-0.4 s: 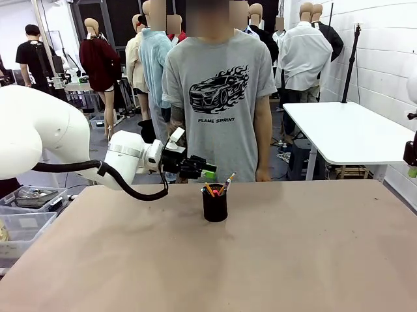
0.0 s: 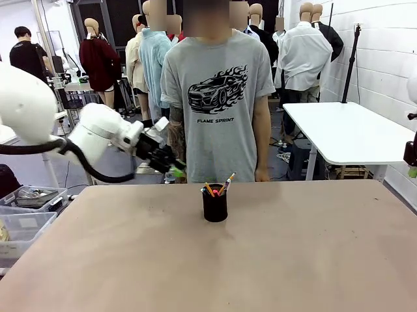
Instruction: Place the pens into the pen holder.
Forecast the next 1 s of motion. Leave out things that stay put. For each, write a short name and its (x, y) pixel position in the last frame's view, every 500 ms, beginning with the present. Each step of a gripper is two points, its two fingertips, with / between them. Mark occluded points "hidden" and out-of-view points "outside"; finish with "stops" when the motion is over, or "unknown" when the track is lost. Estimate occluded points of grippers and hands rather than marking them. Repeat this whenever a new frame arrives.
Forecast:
robot's left gripper: (182, 175)/(186, 168) (121, 185)/(117, 179) (51, 188)/(35, 182)

